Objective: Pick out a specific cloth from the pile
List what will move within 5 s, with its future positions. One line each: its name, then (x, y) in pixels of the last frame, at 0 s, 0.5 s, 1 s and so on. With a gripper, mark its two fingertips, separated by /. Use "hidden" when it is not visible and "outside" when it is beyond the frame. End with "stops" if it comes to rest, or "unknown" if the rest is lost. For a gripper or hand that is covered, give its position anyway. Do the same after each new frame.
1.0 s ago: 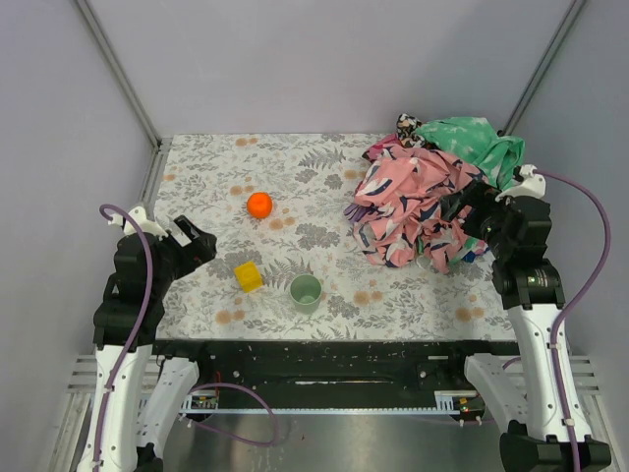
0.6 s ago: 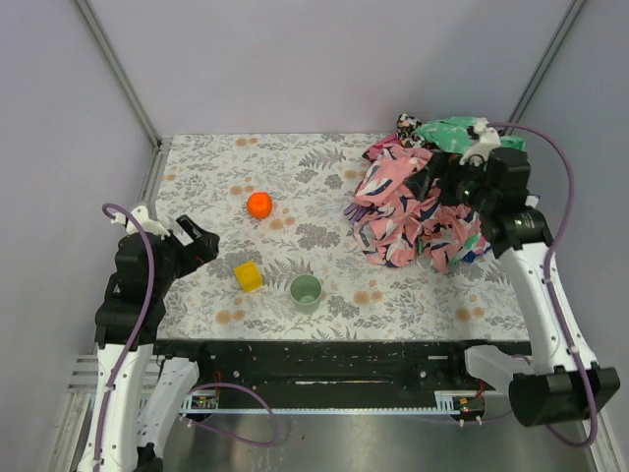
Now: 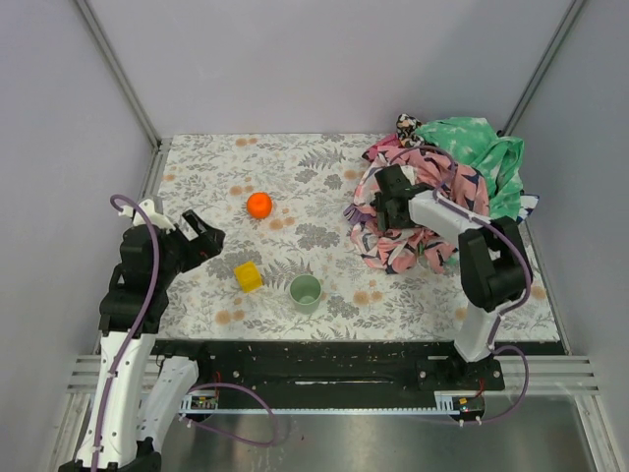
purple cloth: (390, 214) (390, 214) (390, 214) (392, 214) (396, 207) (377, 164) (230, 37) (207, 88) (226, 136) (236, 163) (243, 163)
pink and navy patterned cloth: (418, 206) (444, 205) (455, 207) stops
green tie-dye cloth: (470, 163) (465, 165) (464, 165) (464, 165) (463, 166) (459, 171) (440, 171) stops
magenta patterned cloth: (383, 165) (383, 165) (383, 165) (383, 165) (383, 165) hidden (381, 179) stops
left gripper: (188, 212)/(222, 237) (202, 192)/(243, 215) (322, 147)/(340, 183) (392, 185)/(394, 210) (391, 191)/(394, 199) (354, 130)/(356, 138) (211, 28)/(210, 44) (204, 65)/(206, 74) (224, 107)/(225, 115) (229, 122)/(236, 137) (213, 83)/(240, 119)
right gripper: (377, 212)/(384, 230) (444, 200)/(451, 210) (465, 196)/(472, 204) (465, 197)/(473, 205) (464, 198)/(473, 206) (463, 199)/(475, 210) (461, 198)/(474, 211) (462, 201)/(475, 212) (468, 198)/(488, 218) (468, 199)/(492, 222) (466, 202)/(490, 225)

